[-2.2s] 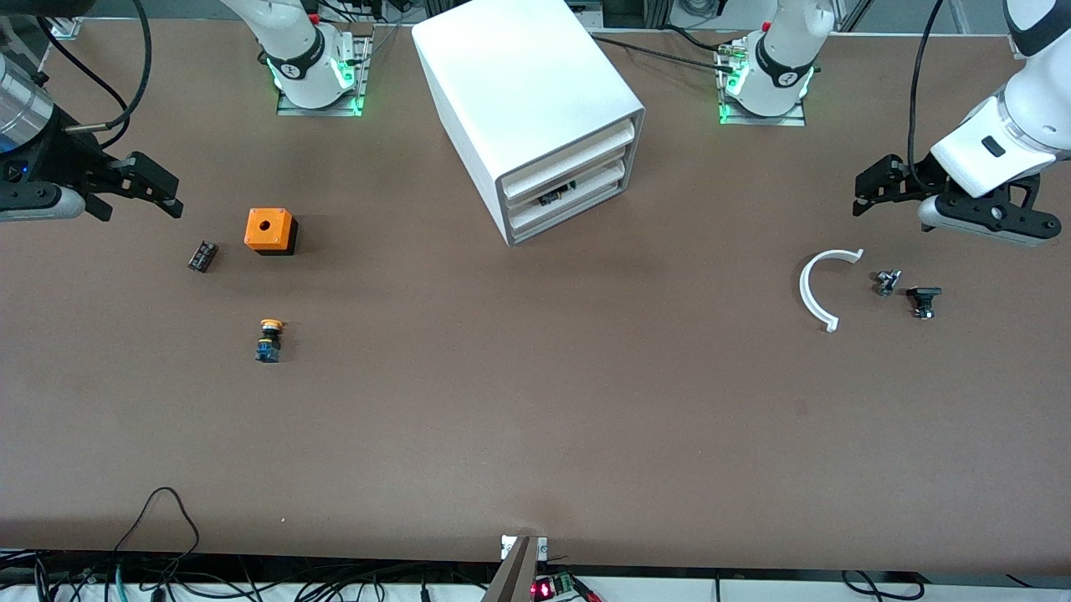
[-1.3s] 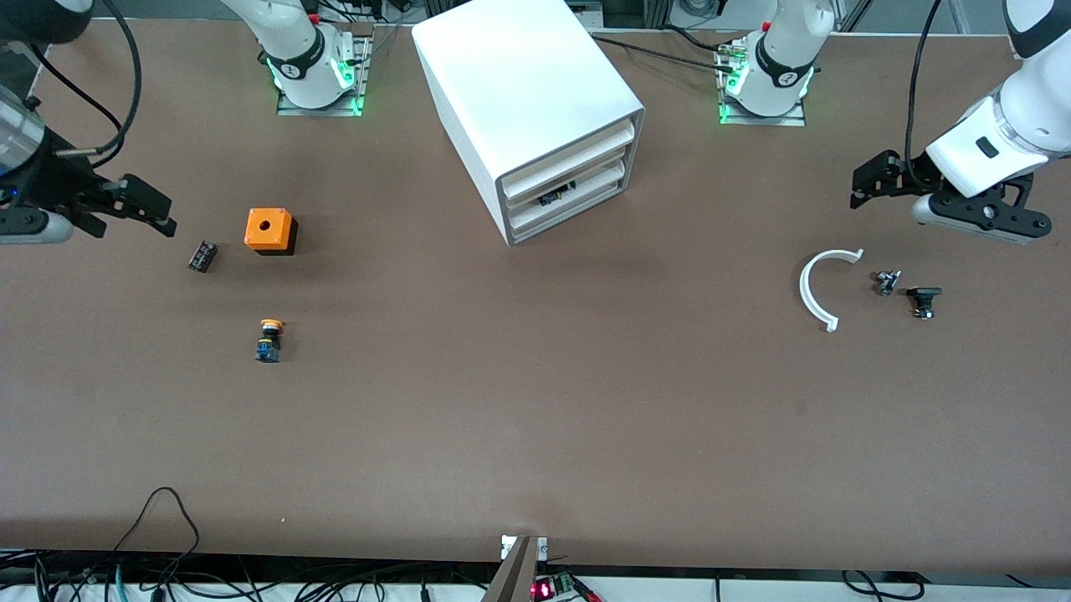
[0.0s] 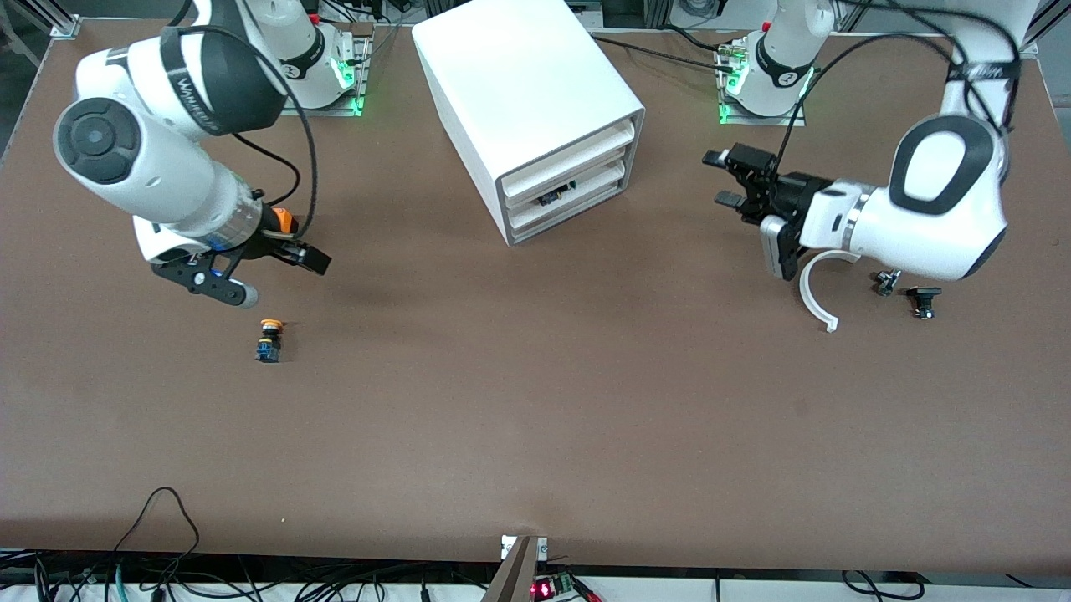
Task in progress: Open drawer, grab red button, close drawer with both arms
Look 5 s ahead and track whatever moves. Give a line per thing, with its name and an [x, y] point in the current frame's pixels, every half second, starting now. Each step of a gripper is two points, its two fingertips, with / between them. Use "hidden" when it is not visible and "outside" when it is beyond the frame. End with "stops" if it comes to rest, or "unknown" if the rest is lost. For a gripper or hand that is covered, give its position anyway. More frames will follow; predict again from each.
white drawer: [541, 137] [541, 137] [541, 137] [541, 137] [541, 137] [543, 141] [559, 166] [580, 197] [589, 210] stops
red push button: hidden hidden hidden hidden hidden hidden [571, 203] [592, 235] [603, 250] stops
robot's left gripper: [704, 159]/[714, 195] [650, 191]/[650, 217] [622, 176]/[620, 196] [594, 161]/[594, 174] [593, 160]/[593, 167] [590, 160]/[590, 164] [610, 190]/[610, 194] [642, 232]/[643, 236] [650, 240]/[651, 251] [695, 235]/[705, 258] [729, 219]/[765, 238]
robot's right gripper: [271, 248]/[322, 269] [314, 243]/[359, 273] [354, 236]/[397, 268] [394, 244]/[430, 283] [422, 248]/[453, 291] [462, 229]/[491, 274] [497, 207]/[525, 252] [538, 211]/[562, 254] [569, 223]/[590, 265] [587, 238]/[607, 278] [589, 242]/[608, 280]

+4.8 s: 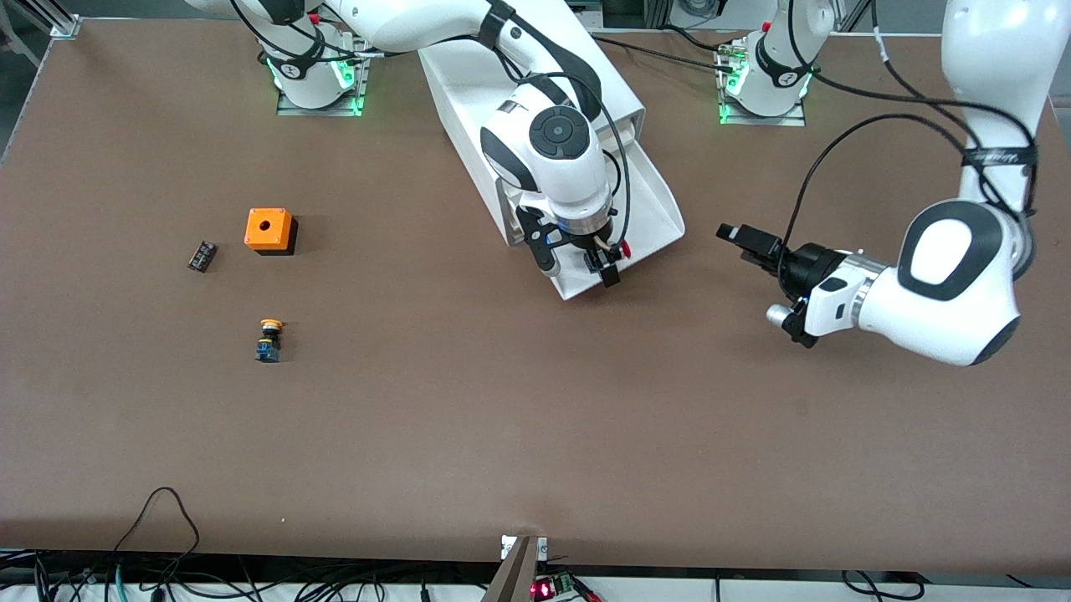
white drawer: [592, 216] [592, 216] [592, 216] [592, 216] [592, 216] [592, 216] [592, 216] [592, 216] [592, 216] [575, 190] [557, 164]
red push button: [607, 256] [608, 256] [609, 259] [591, 256] [514, 276] [407, 300] [344, 330] [308, 341] stops
robot's left gripper: [719, 230]/[741, 251] [750, 220]/[797, 237] [799, 245]/[861, 262] [804, 257]/[867, 273] [800, 282]/[863, 296] [740, 293]/[797, 292] [666, 298]/[716, 287] [615, 297]/[659, 281] [609, 294]/[651, 275] [595, 272]/[637, 255] [569, 236]/[612, 221]
robot's right gripper: [589, 240]/[608, 280] [590, 251]/[605, 281] [593, 260]/[602, 277] [572, 261]/[584, 278] [490, 287]/[508, 302] [389, 318]/[412, 326] [332, 350]/[355, 350] [300, 359]/[320, 357] [299, 356]/[319, 355] [294, 356]/[321, 355] [233, 364]/[281, 364]

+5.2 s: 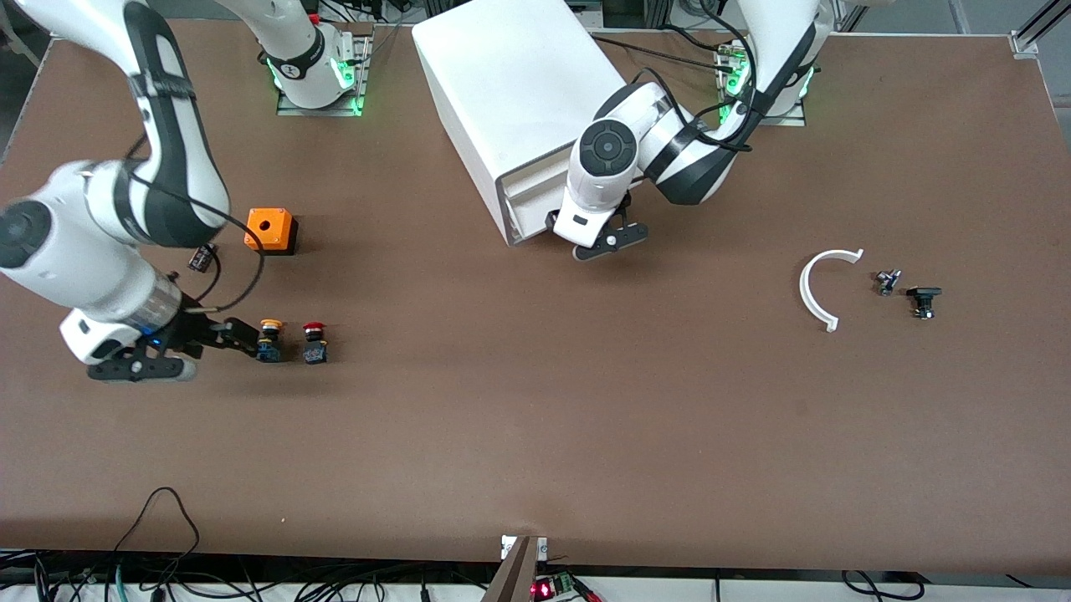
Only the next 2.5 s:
robot's left gripper: [563, 229]/[605, 213] [550, 209]/[592, 195] [550, 203]/[592, 189] [553, 205]/[597, 192] [610, 232]/[664, 229] [719, 252]/[782, 265]
robot's right gripper: [203, 354]/[254, 353] [146, 295]/[203, 294] [106, 242]/[169, 241] [86, 208]/[152, 208] [84, 188]/[153, 189] [84, 188]/[153, 189]

